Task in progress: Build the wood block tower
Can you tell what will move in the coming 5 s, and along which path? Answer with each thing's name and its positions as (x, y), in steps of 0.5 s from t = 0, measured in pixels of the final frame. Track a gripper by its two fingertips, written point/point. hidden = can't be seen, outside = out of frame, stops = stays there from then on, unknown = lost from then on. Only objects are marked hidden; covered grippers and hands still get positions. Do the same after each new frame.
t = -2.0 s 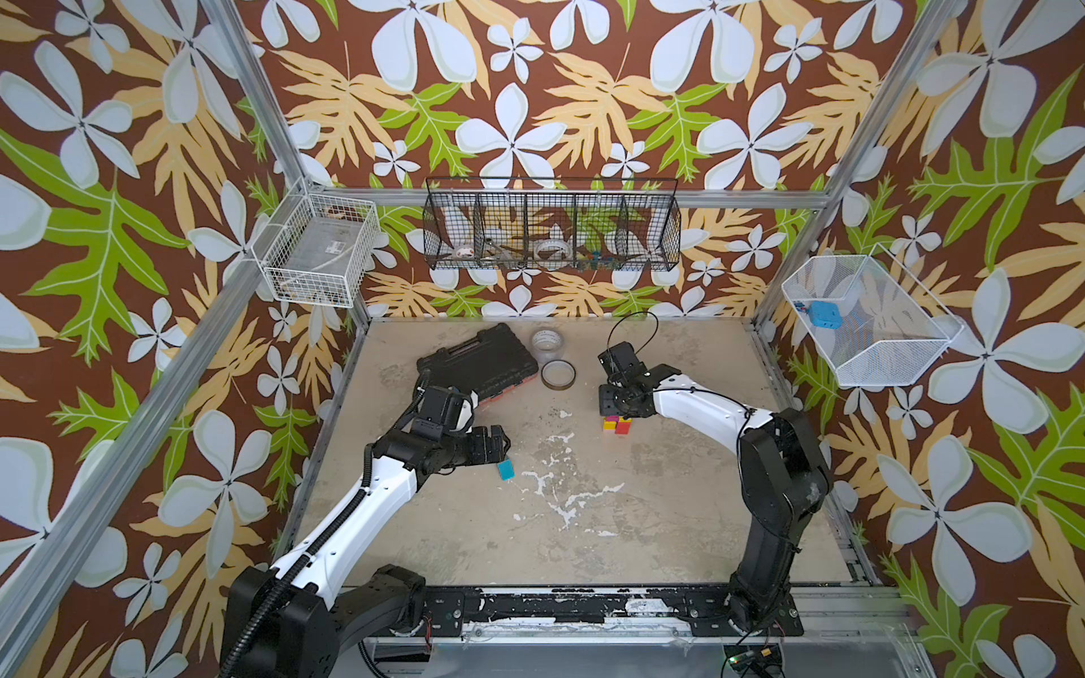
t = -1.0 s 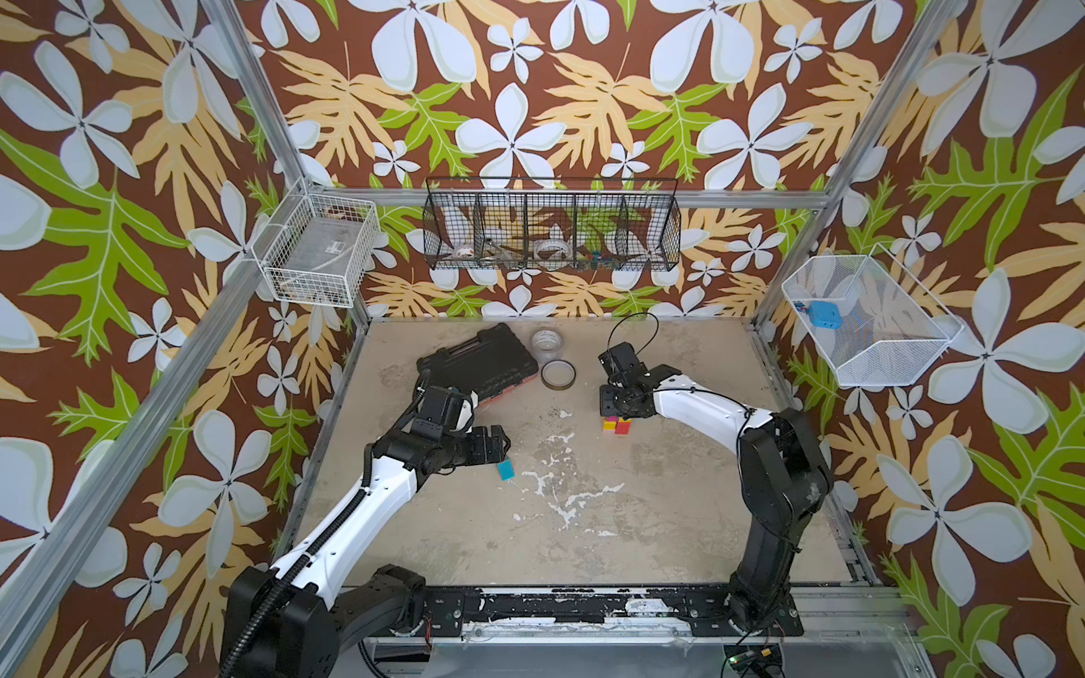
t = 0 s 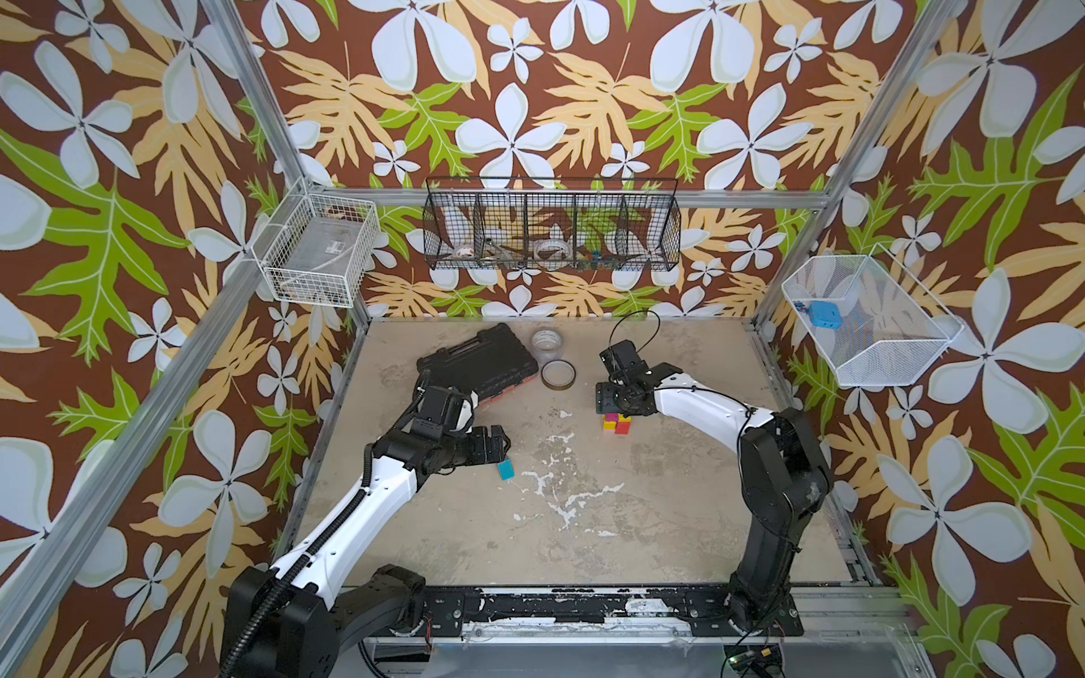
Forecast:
teal arch-shaped wood block: (505, 468) (505, 468) (505, 468) (505, 468) hidden hidden hidden hidden hidden (554, 363) (607, 353)
robot's left gripper: (472, 448)/(510, 444) (455, 436)/(492, 426) (473, 459)/(509, 446) (461, 460)/(503, 445) (480, 475)/(512, 468) (489, 472)/(516, 467) (499, 461)/(515, 457) (503, 459)/(515, 456) (517, 421)/(530, 419) (544, 366)/(558, 370) (605, 344)/(612, 357)
robot's right gripper: (601, 402)/(632, 402) (620, 391)/(661, 394) (704, 432)/(747, 453) (717, 439)/(758, 466) stops

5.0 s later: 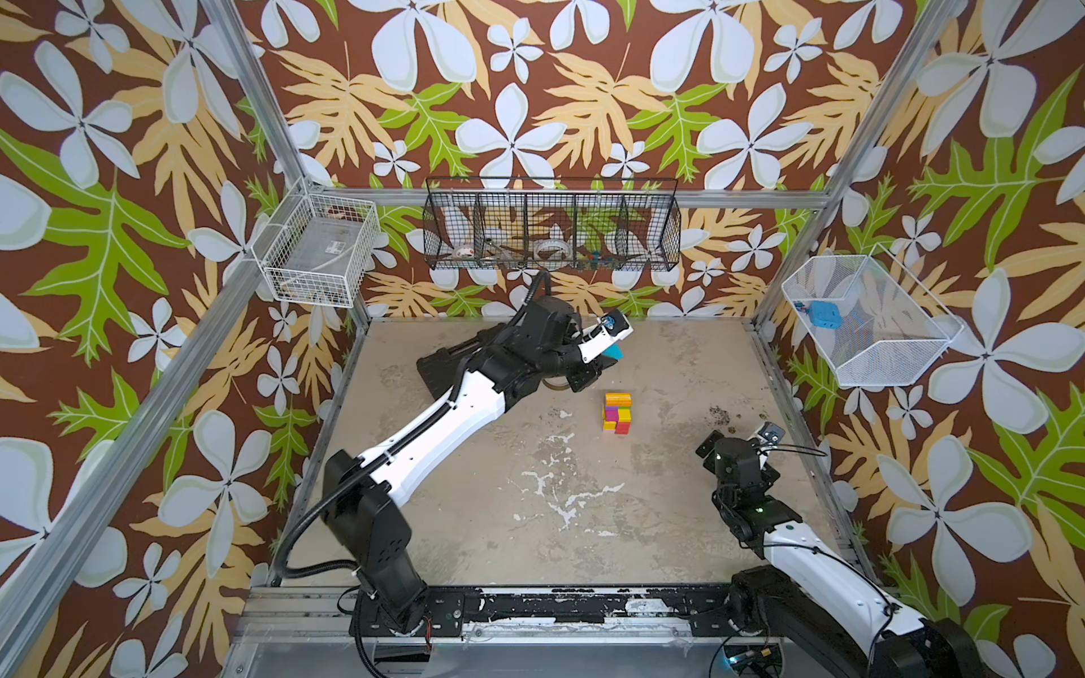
teal arch-shaped wood block: (610, 353) (617, 384) (619, 391) (619, 393) (618, 394) (617, 395) (617, 395) (617, 395) (617, 395) (617, 395) hidden
robot's left gripper: (607, 347)/(614, 360) (620, 378)/(622, 390) (622, 388)/(624, 399) (622, 387)/(624, 399) (625, 388)/(626, 399) (625, 389)/(626, 401) (625, 390)/(626, 401) (626, 390)/(627, 402) (627, 390)/(628, 401) (625, 390)/(627, 404) (627, 376)/(633, 414)

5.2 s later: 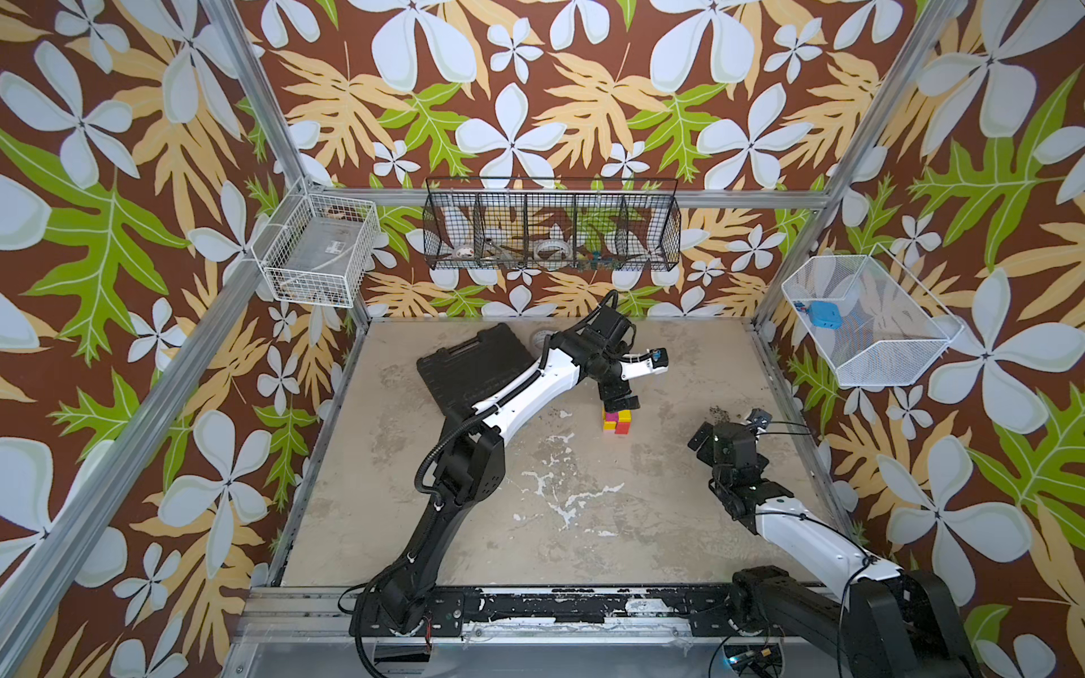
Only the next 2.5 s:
robot's left gripper: (632, 367)/(639, 407) (568, 329)/(607, 362) (413, 412)/(458, 400) (392, 432)/(434, 417) (396, 423)/(441, 411) (396, 423)/(440, 413)
robot's right gripper: (705, 427)/(743, 451) (707, 426)/(746, 450) (728, 423)/(765, 453) (719, 428)/(764, 444) (701, 419)/(746, 427) (698, 411)/(742, 418)

